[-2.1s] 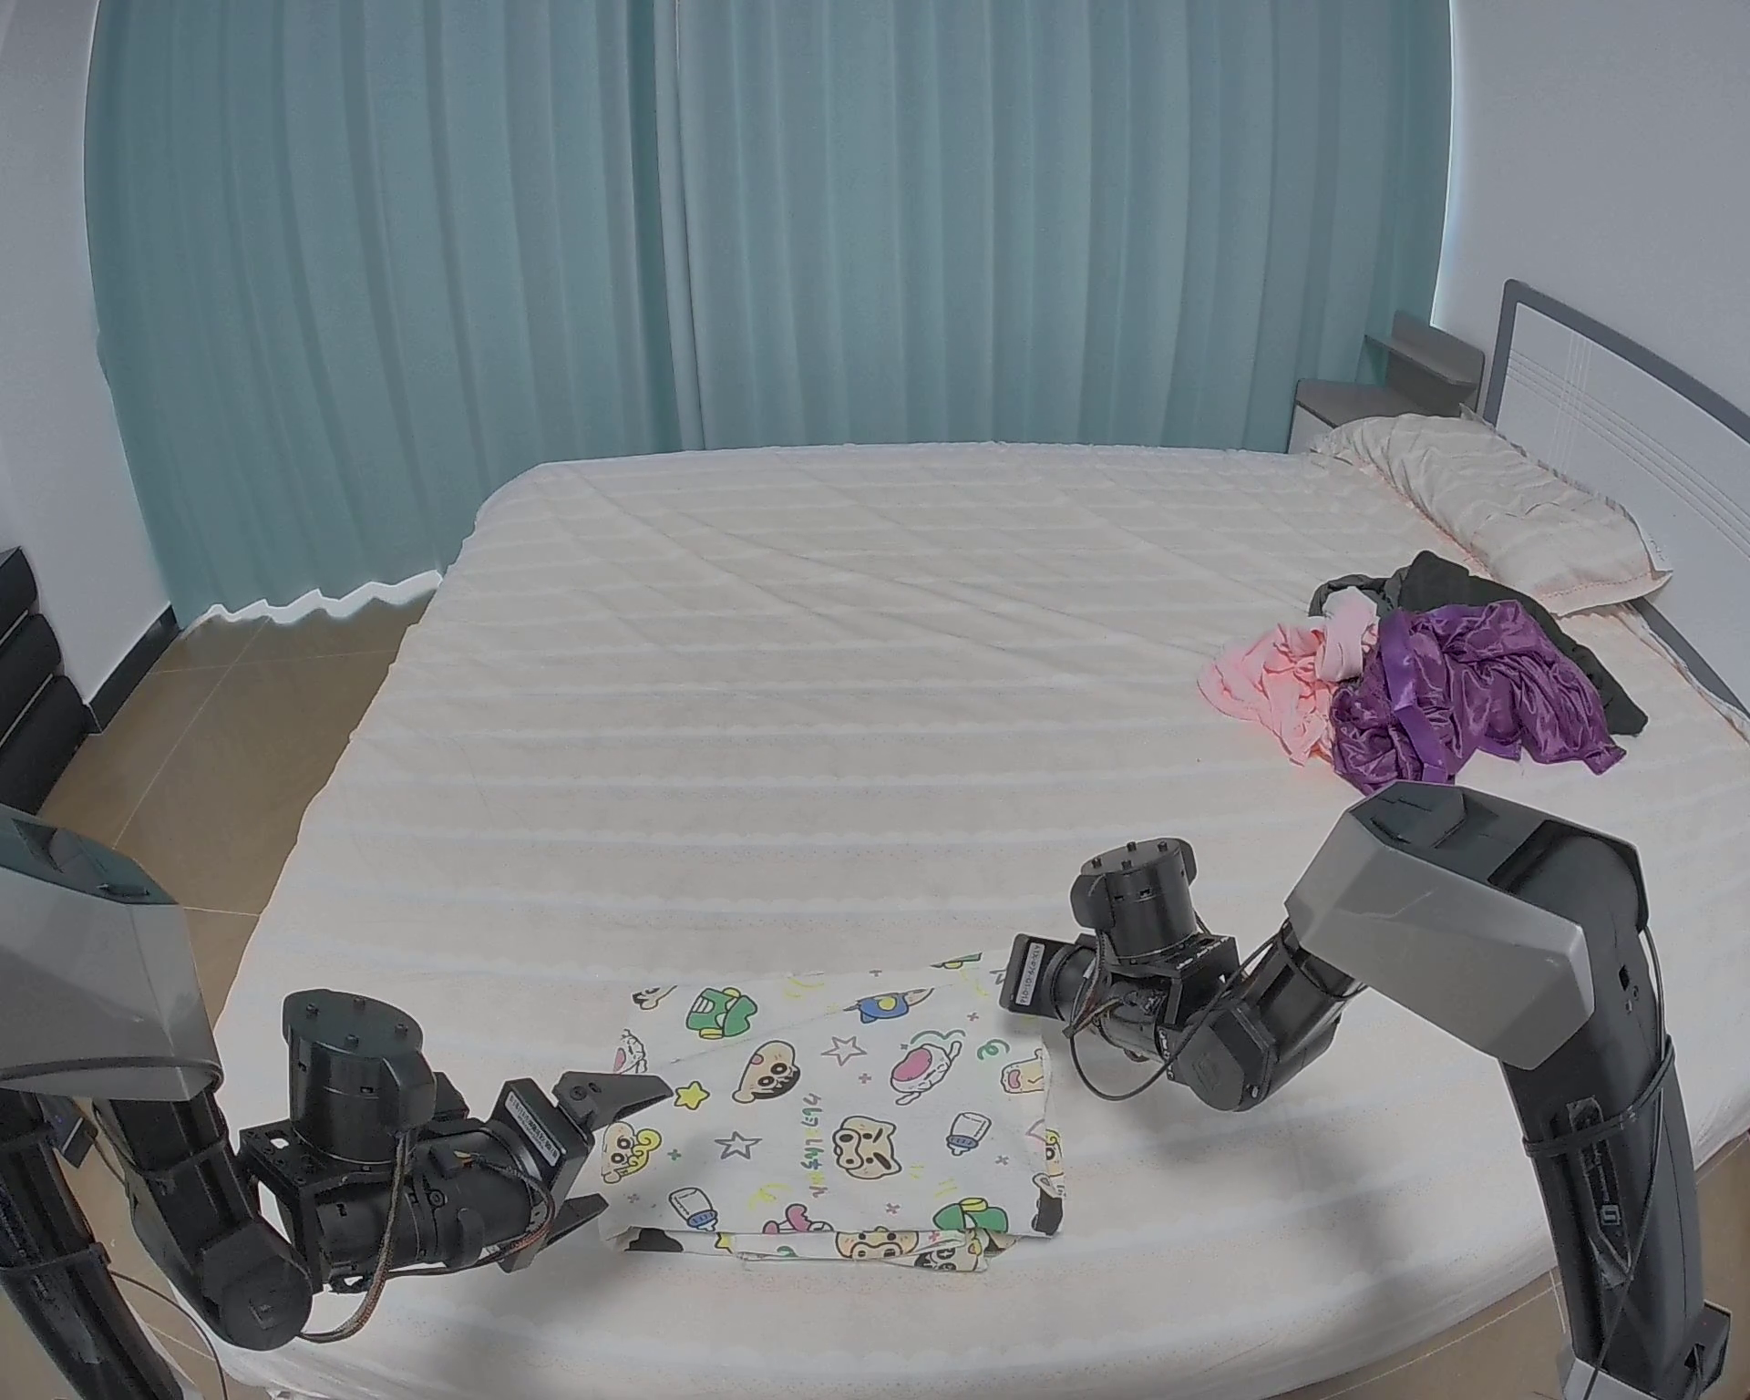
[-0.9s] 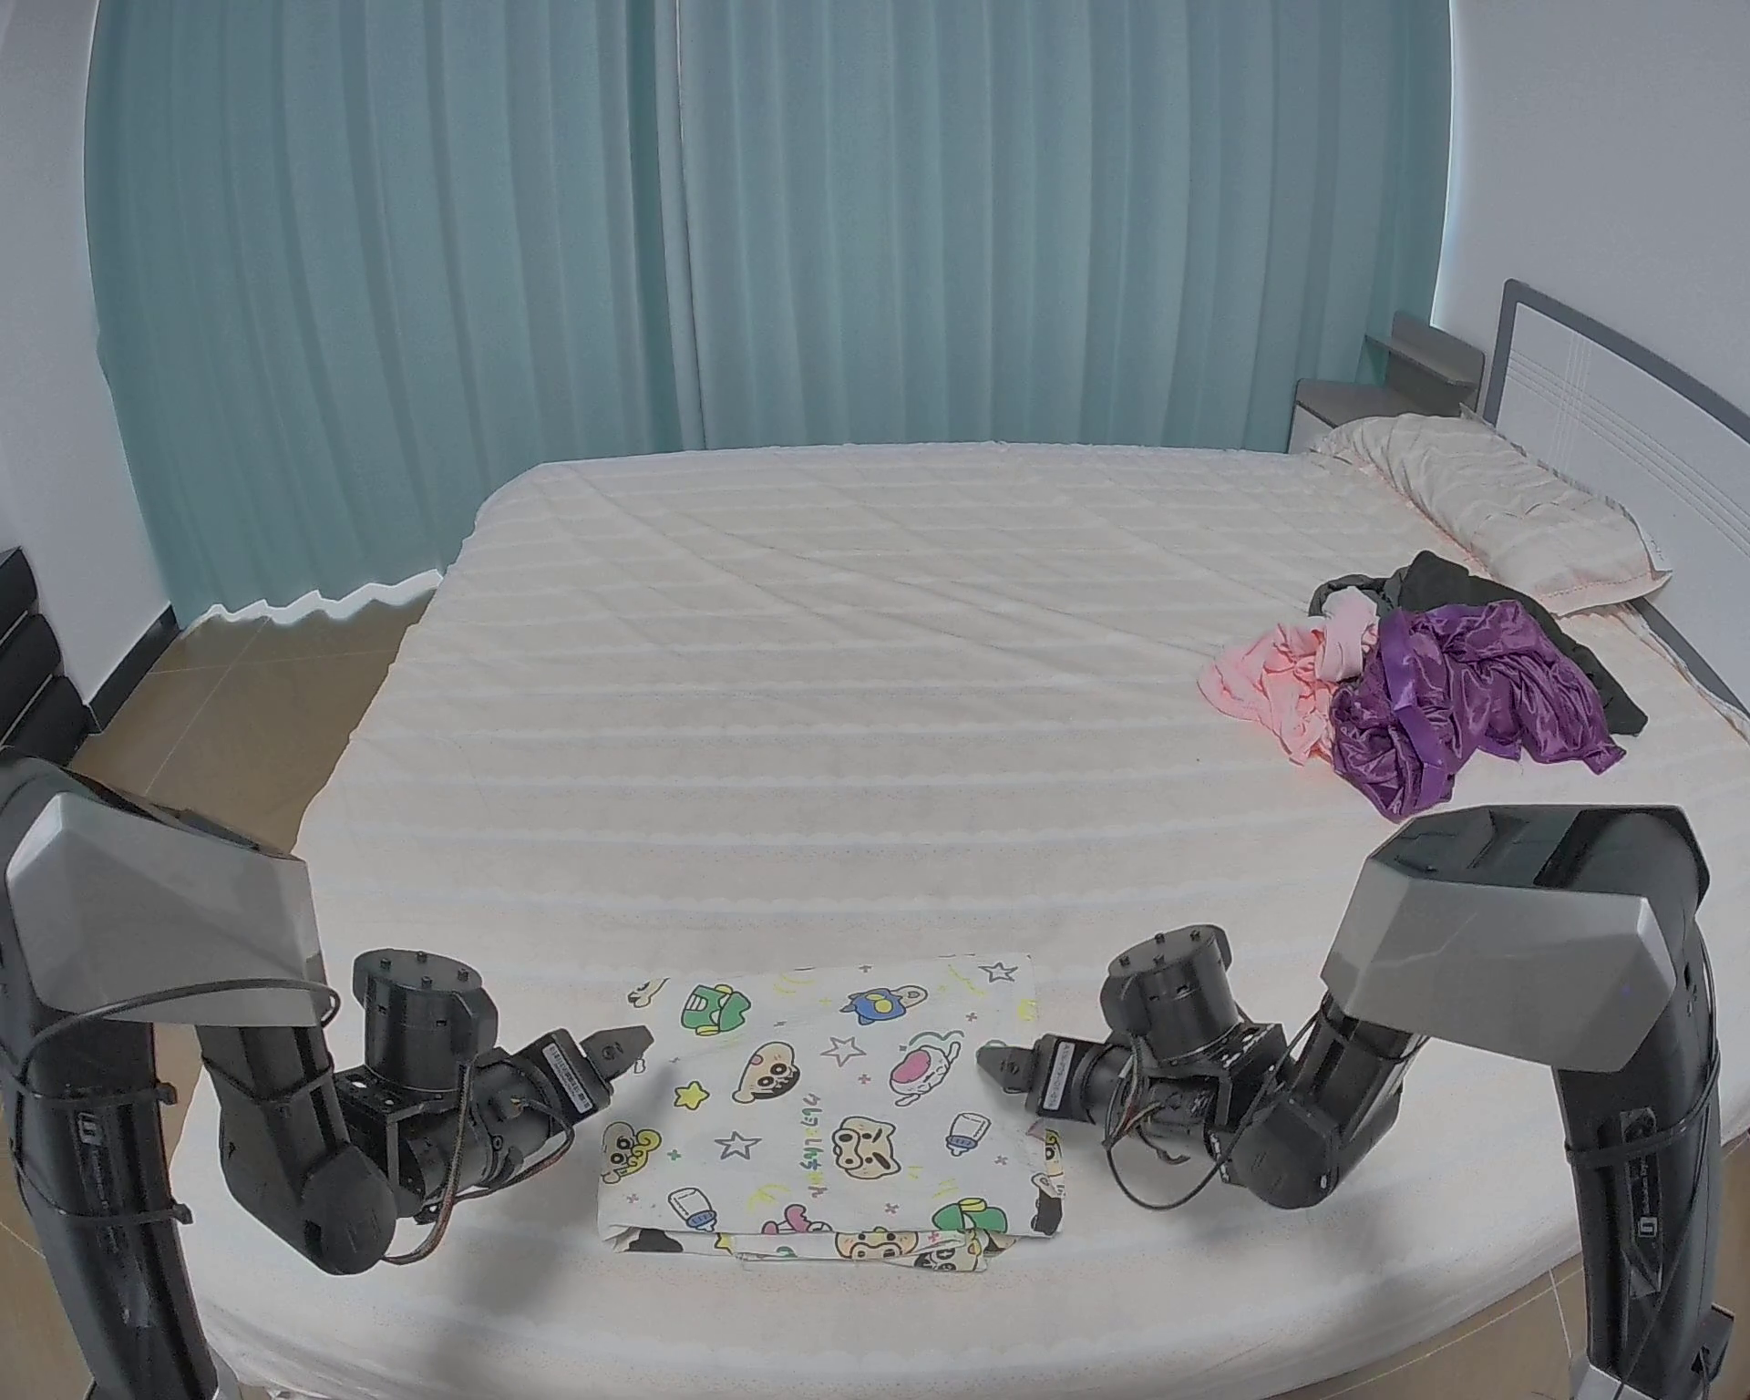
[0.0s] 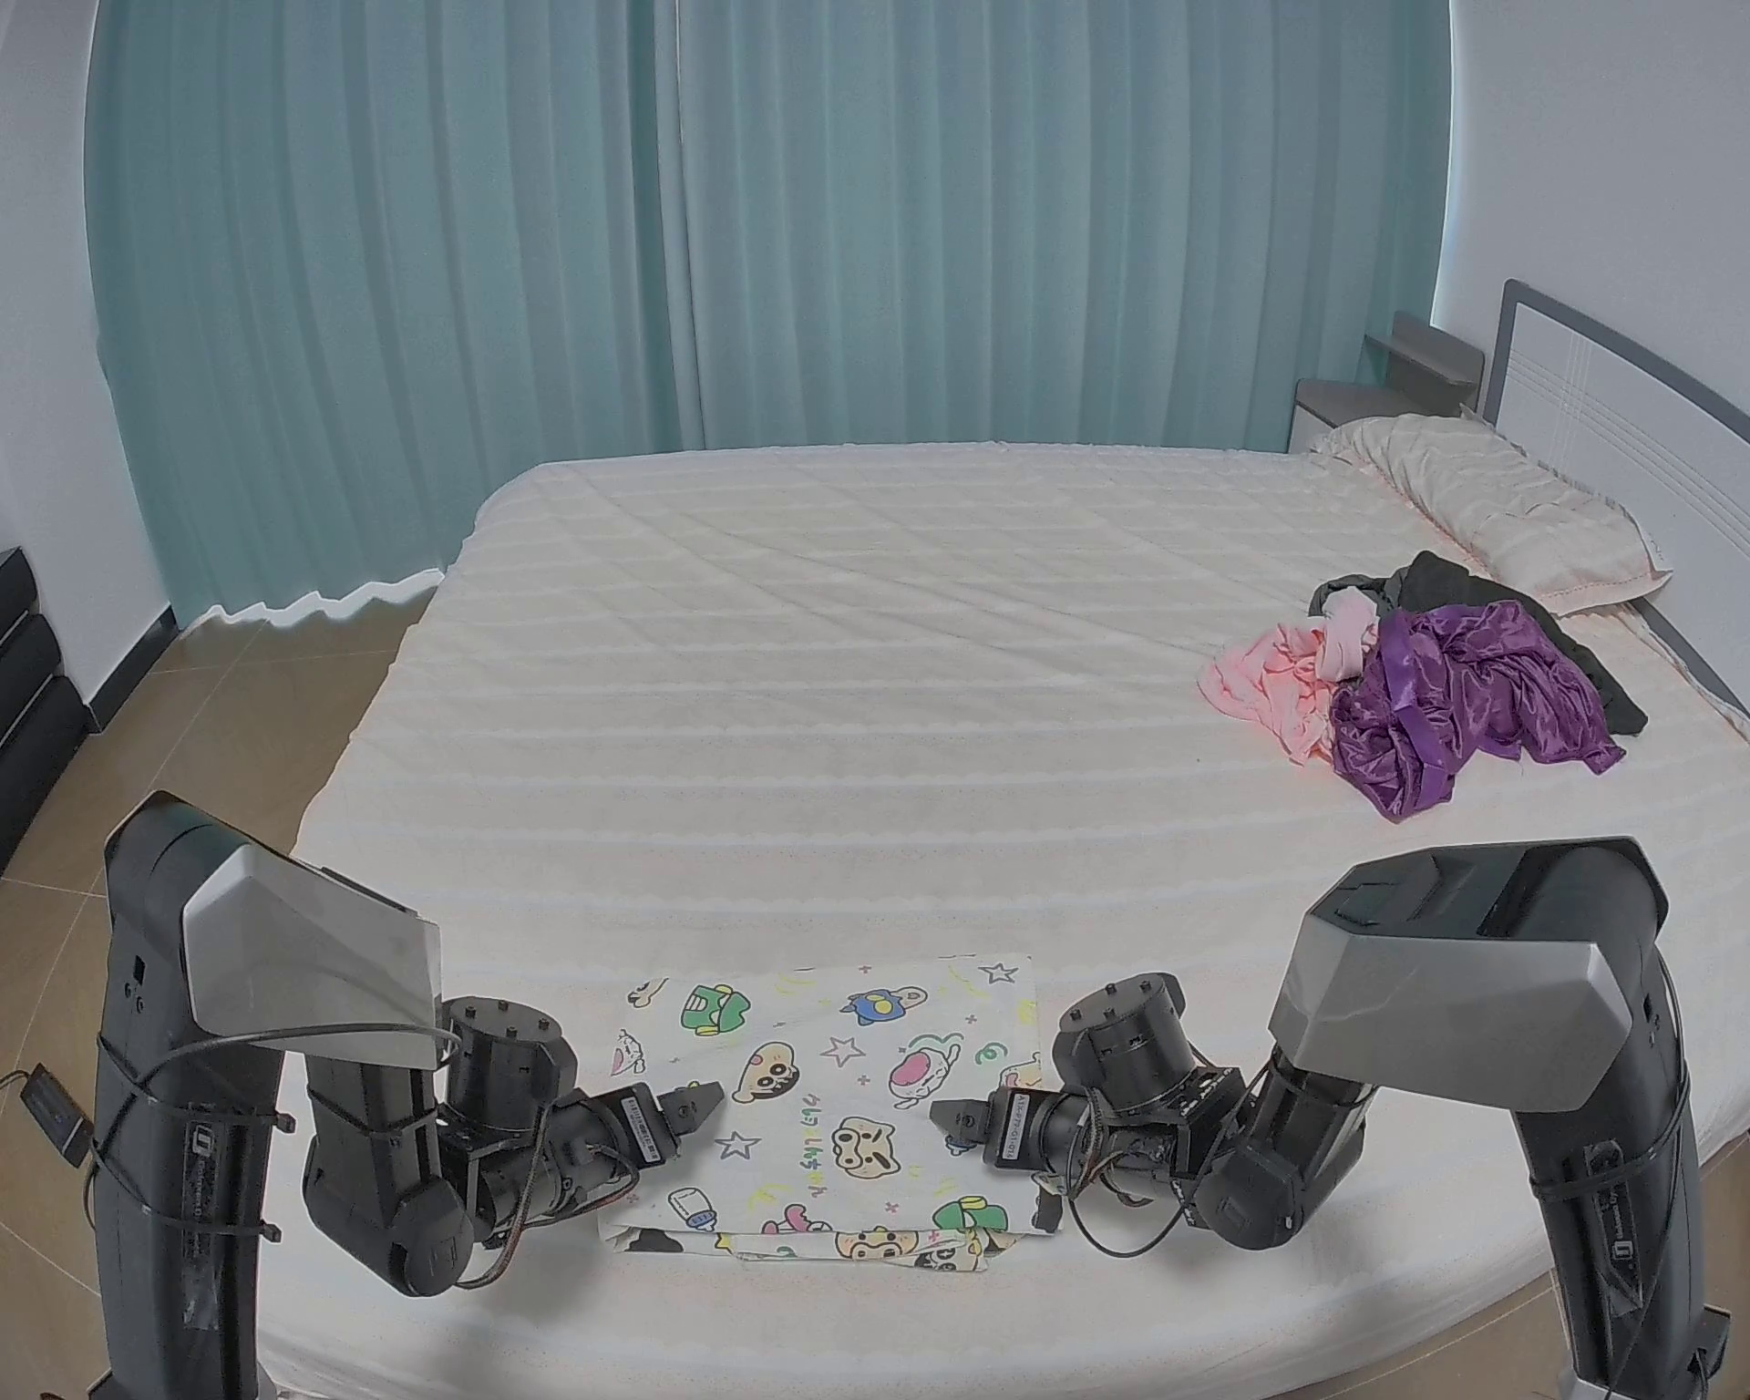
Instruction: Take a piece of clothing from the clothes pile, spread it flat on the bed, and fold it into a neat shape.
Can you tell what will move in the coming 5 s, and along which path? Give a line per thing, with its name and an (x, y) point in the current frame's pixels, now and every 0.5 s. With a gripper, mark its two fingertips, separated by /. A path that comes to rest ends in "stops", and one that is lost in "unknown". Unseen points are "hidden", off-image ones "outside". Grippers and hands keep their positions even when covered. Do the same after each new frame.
white cartoon-print garment: (834, 1110) (834, 1116) (834, 1117) (834, 1120) (834, 1123) (836, 1123) (839, 1121) (841, 1129) (839, 1140) stops
robot's left gripper: (604, 1118)/(710, 1088) (687, 1117)/(697, 1115) (700, 1130)/(709, 1127) (707, 1120)/(716, 1116) (710, 1108)/(719, 1103) (715, 1105)/(724, 1100) (716, 1108)/(724, 1104) (715, 1114)/(724, 1109) (638, 1158)/(737, 1109) (565, 1098)/(652, 1036) (570, 1091)/(655, 1025)
robot's right gripper: (942, 1105)/(1055, 1119) (982, 1121)/(990, 1121) (976, 1104)/(983, 1105) (990, 1100)/(996, 1102) (995, 1095)/(1001, 1096) (1004, 1089)/(1010, 1090) (1006, 1090)/(1012, 1091) (1008, 1092)/(1015, 1093) (969, 1105)/(1078, 1122) (990, 1177)/(1106, 1175) (1058, 1217)/(1063, 1216)

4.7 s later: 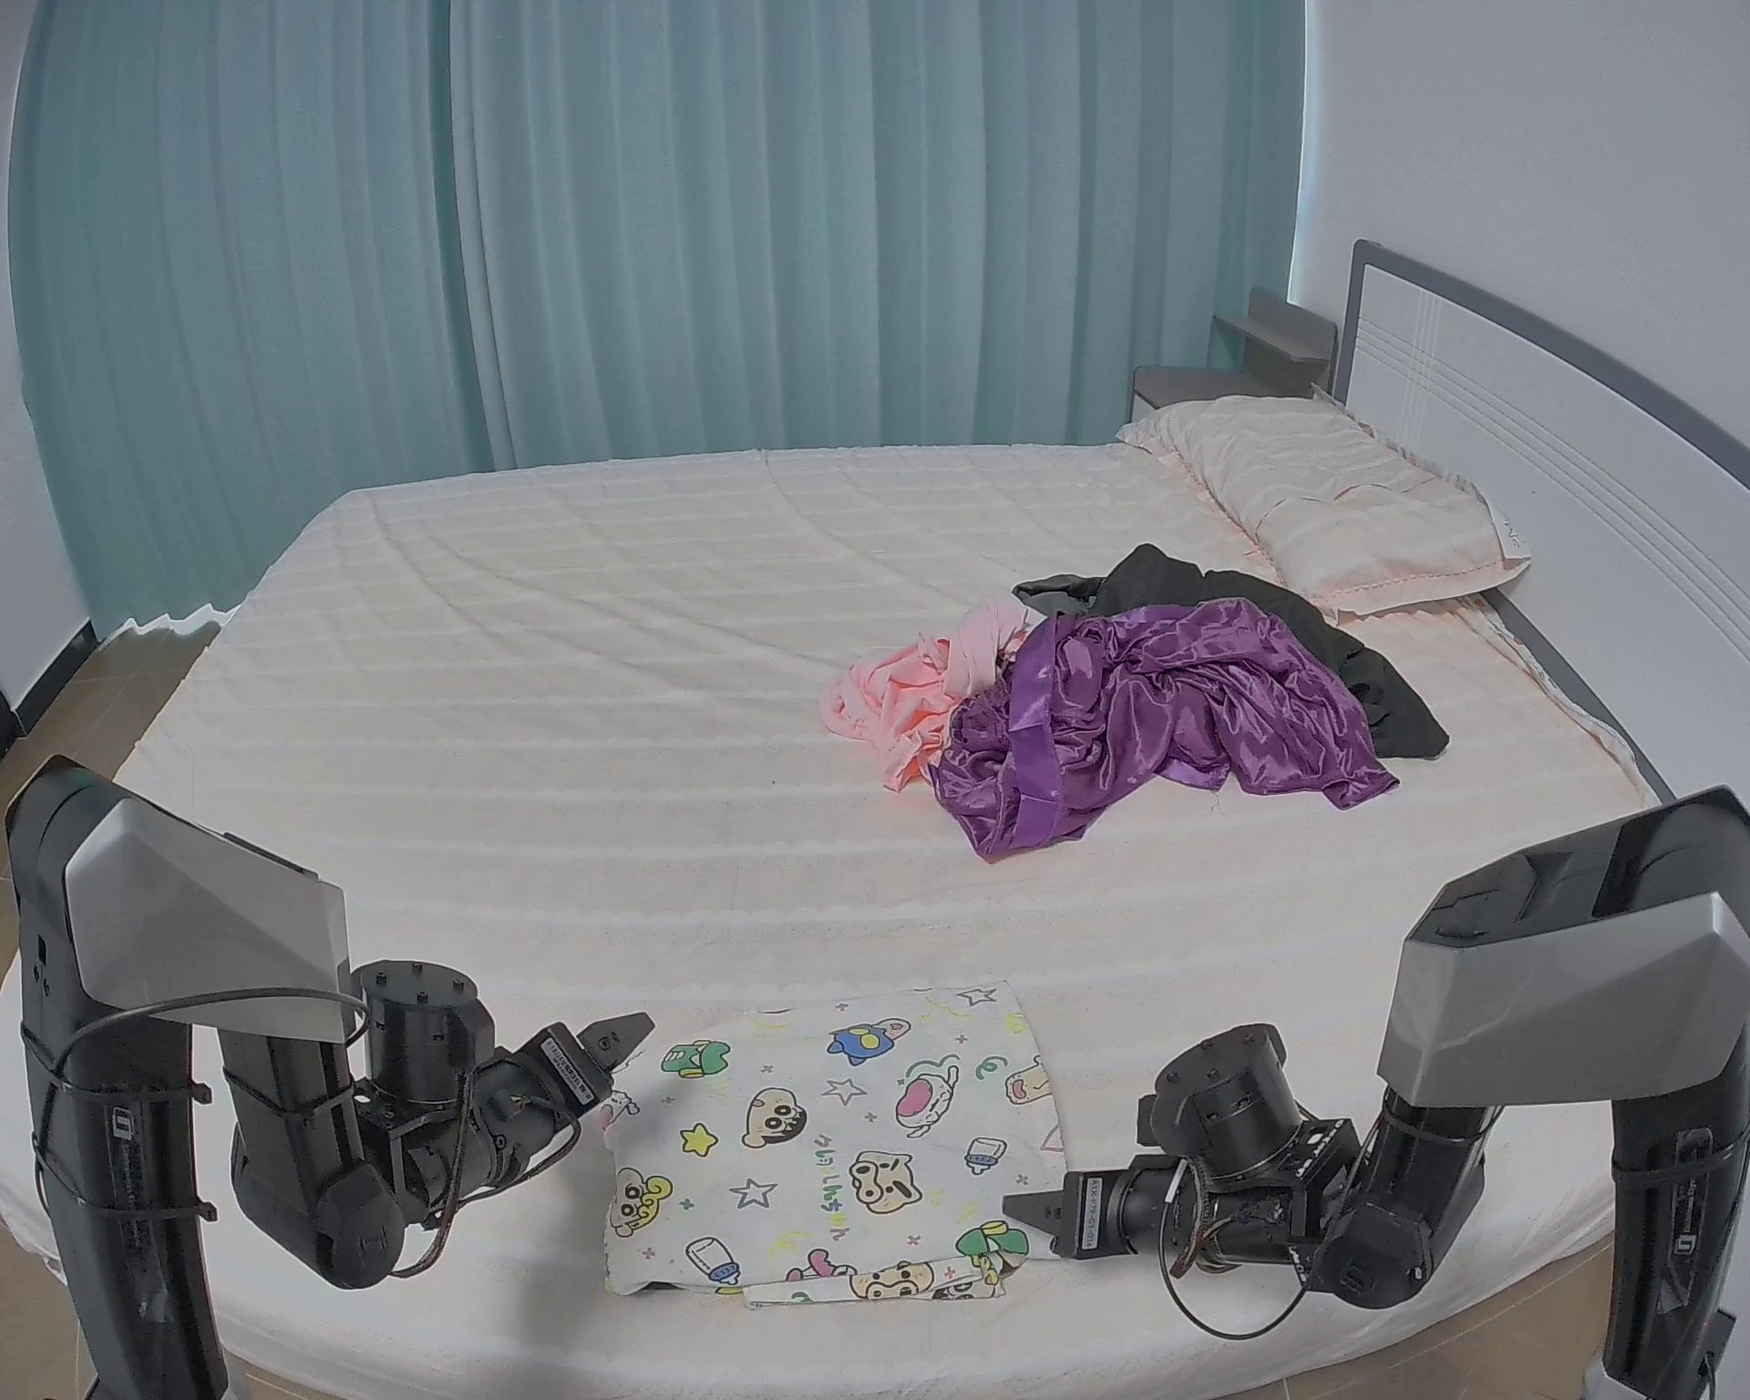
robot's right gripper: (1010, 1197)/(1087, 1193) (1081, 1240)/(1085, 1239) (1091, 1235)/(1095, 1234) (1108, 1142)/(1113, 1141) (1076, 1260)/(1161, 1232) (990, 1042)/(1105, 1042) (958, 987)/(1066, 1005) (1016, 994)/(1021, 996) (1043, 970)/(1047, 972) (1025, 981)/(1055, 993) (950, 1004)/(1026, 1027)

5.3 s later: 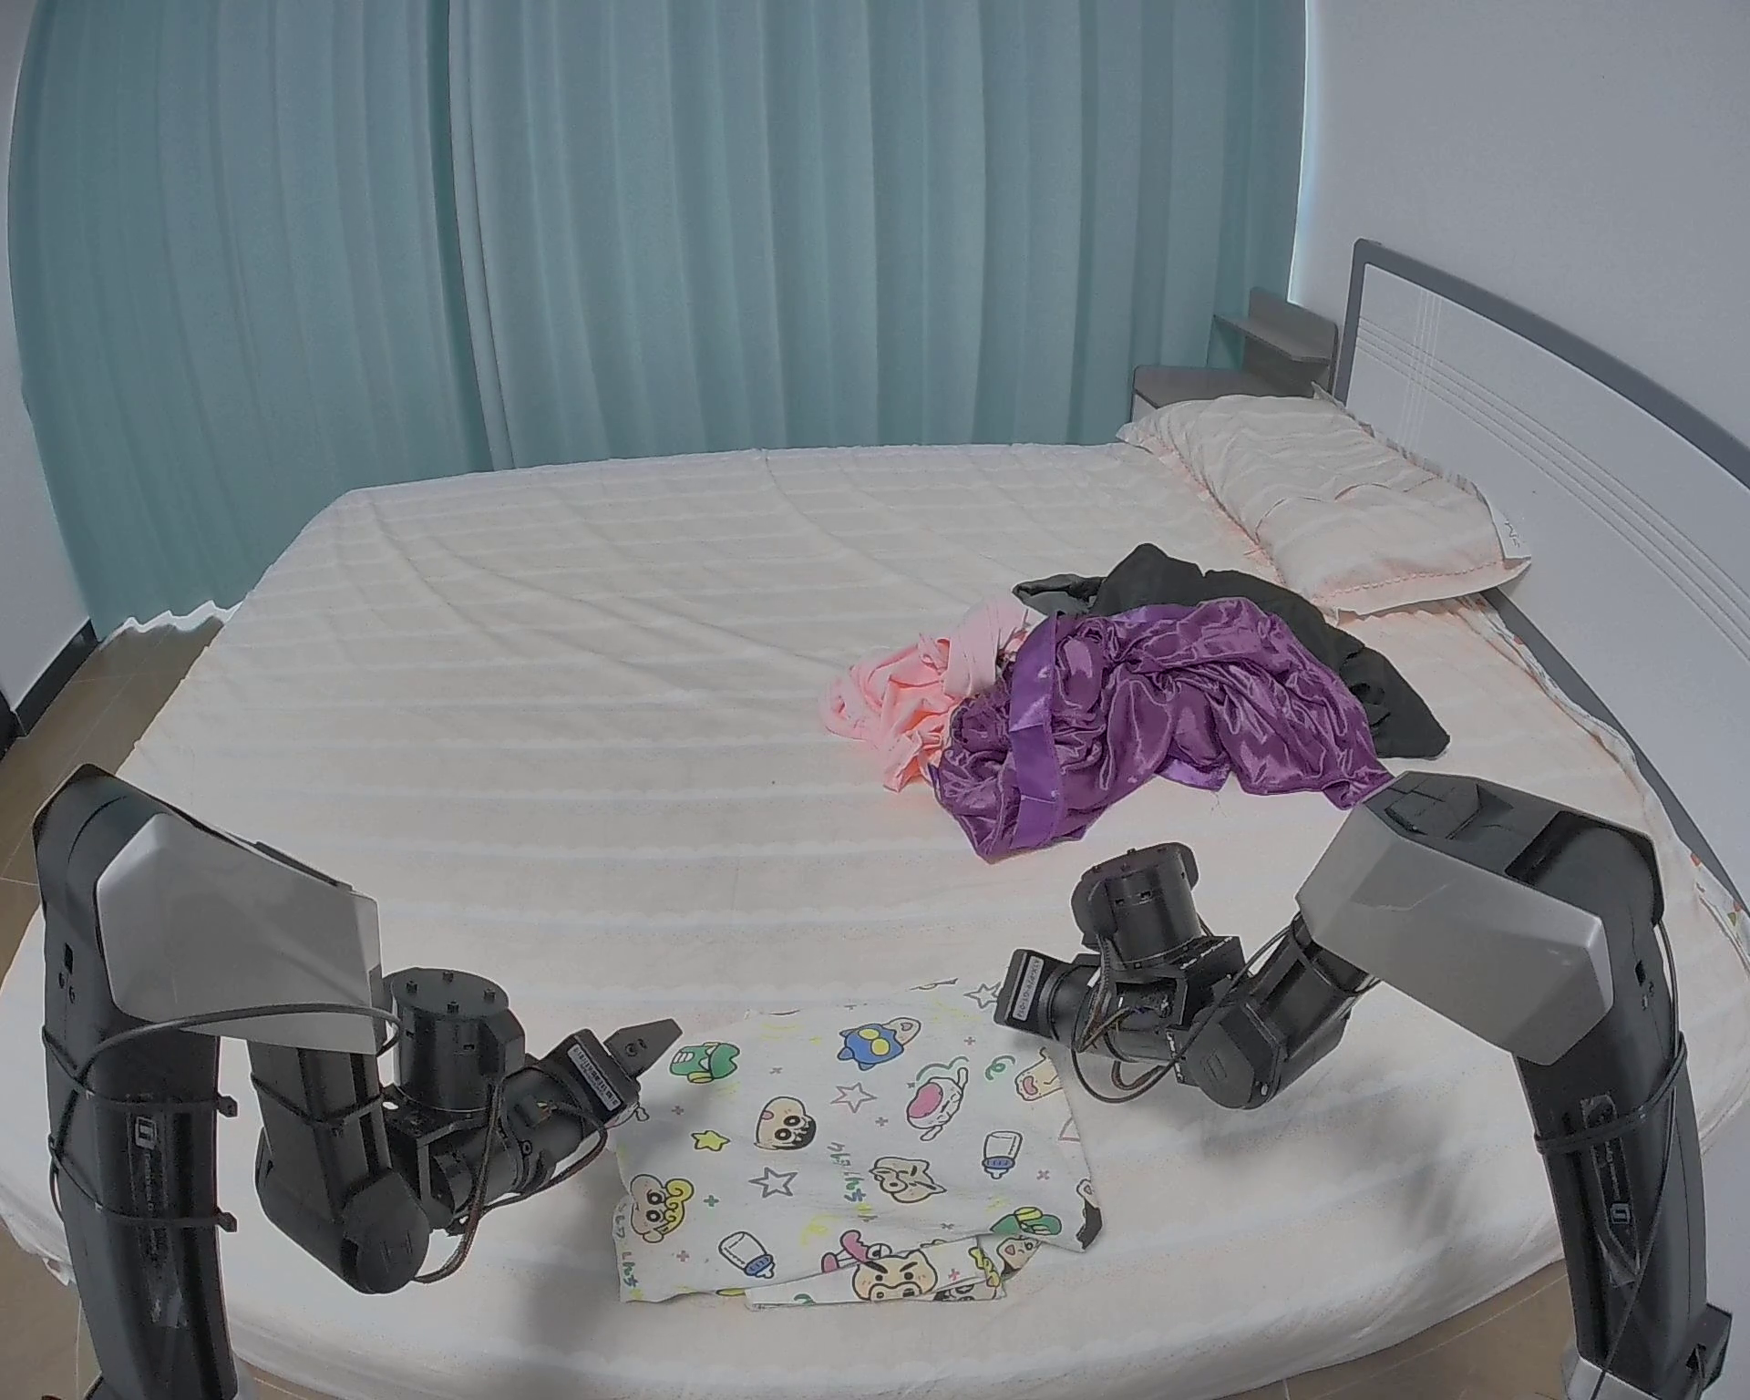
robot's left gripper: (588, 1095)/(672, 1029) (588, 1095)/(672, 1029) (588, 1095)/(672, 1029) (640, 1101)/(734, 1039) (649, 1131)/(756, 1087) (650, 1110)/(756, 1063) (494, 887)/(600, 821) (243, 792)/(360, 745) (73, 986)/(178, 1011) outside/(85, 1114) outside/(54, 1114)
robot's right gripper: (1007, 993)/(1012, 995) (1026, 972)/(1031, 973) (1039, 970)/(1044, 972) (1099, 938)/(1103, 940) (1138, 947)/(1142, 950) (1158, 915)/(1163, 918) (1378, 843)/(1383, 844) (1623, 991)/(1627, 991) (1711, 1099)/(1715, 1097) (1728, 1124)/(1732, 1122) (1740, 1121)/(1744, 1120)

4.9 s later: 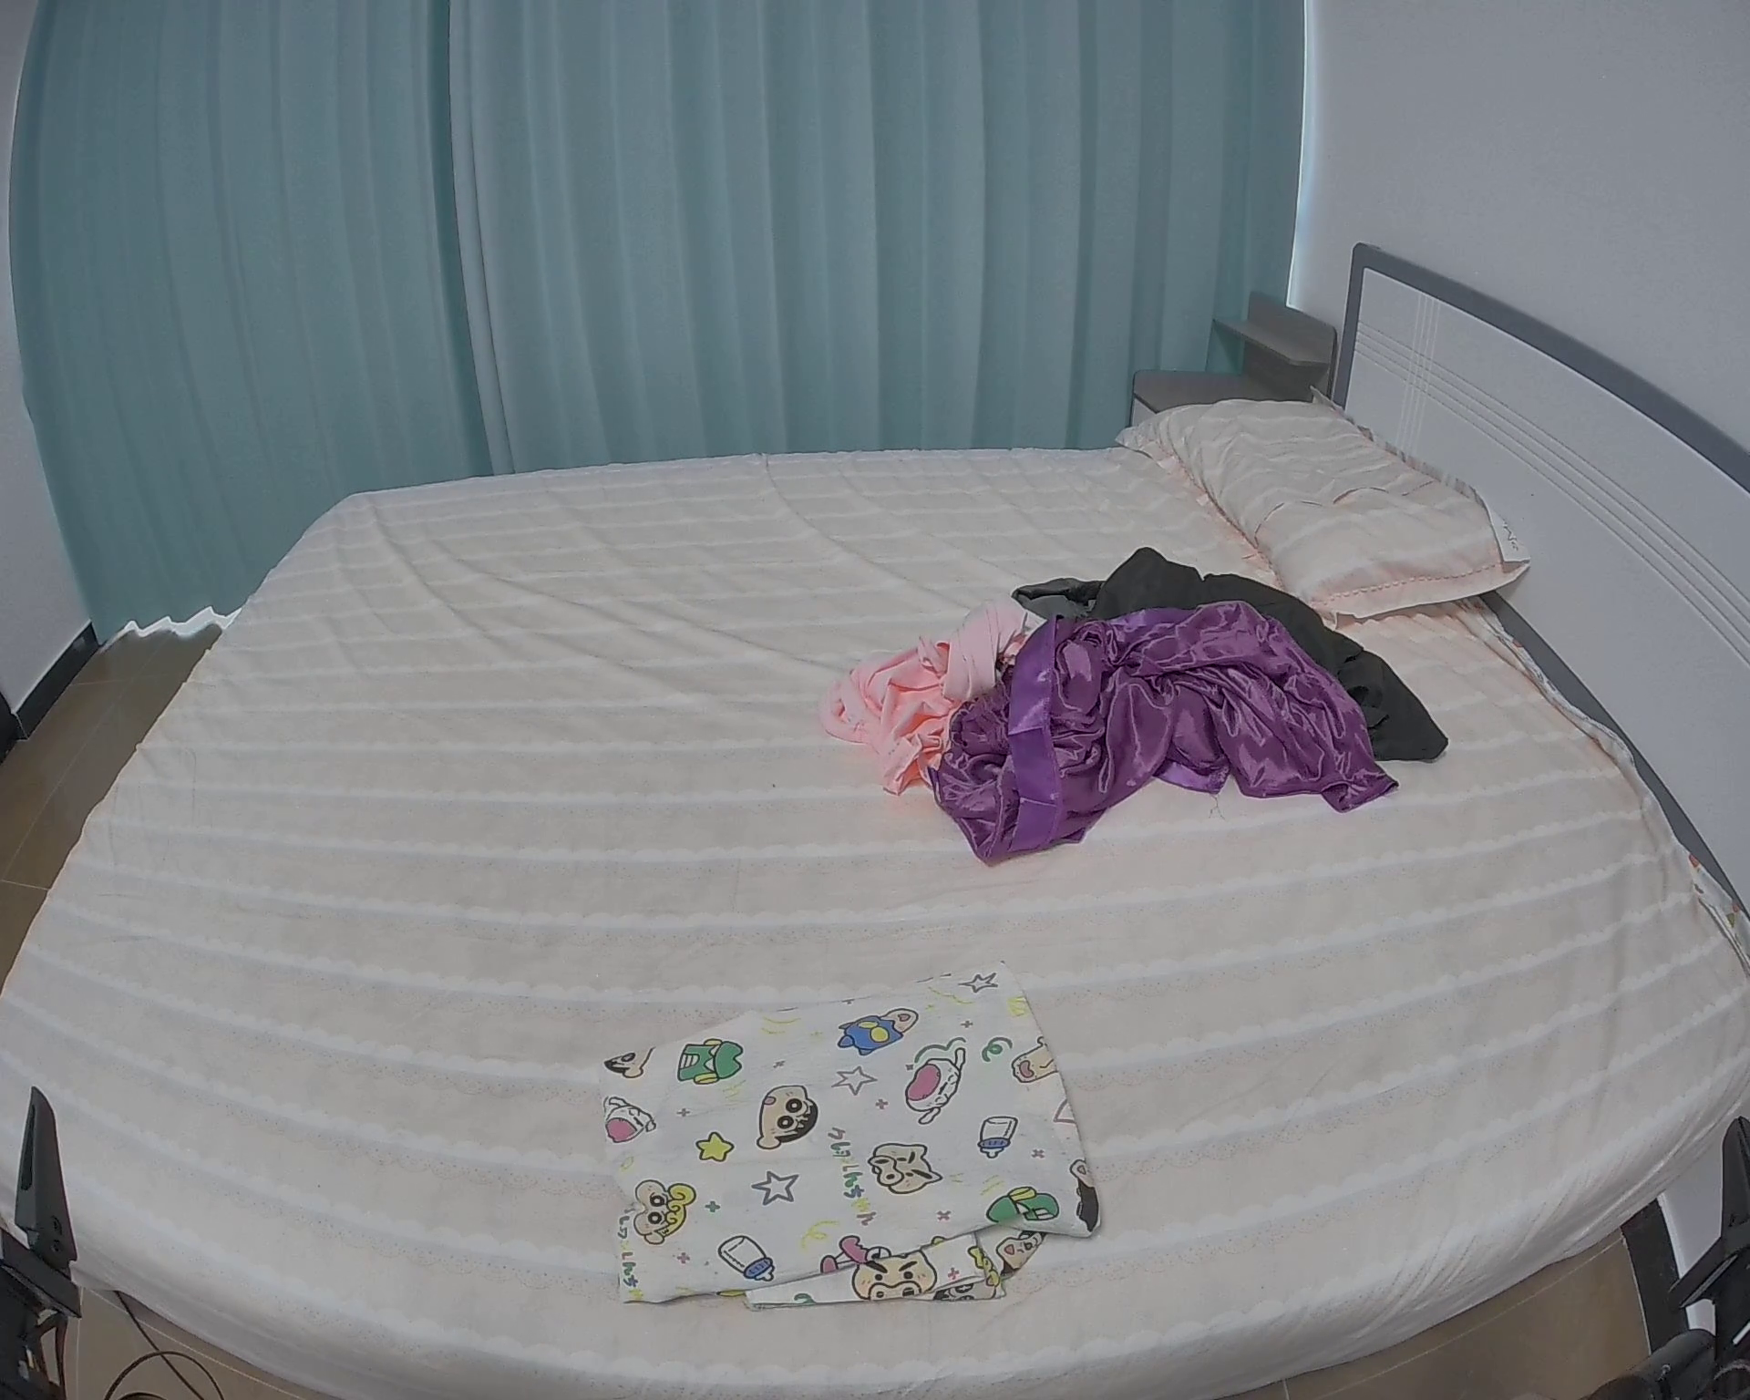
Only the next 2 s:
robot's left gripper: outside/(39, 1093) (27, 1146)/(143, 1184) (97, 1169)/(228, 1251) (92, 1171)/(214, 1239) (87, 1167)/(213, 1238)
robot's right gripper: (1732, 1123)/(1736, 1121) (1694, 1136)/(1699, 1134) (1676, 1154)/(1680, 1151) (1695, 1145)/(1699, 1142) (1691, 1148)/(1696, 1145)

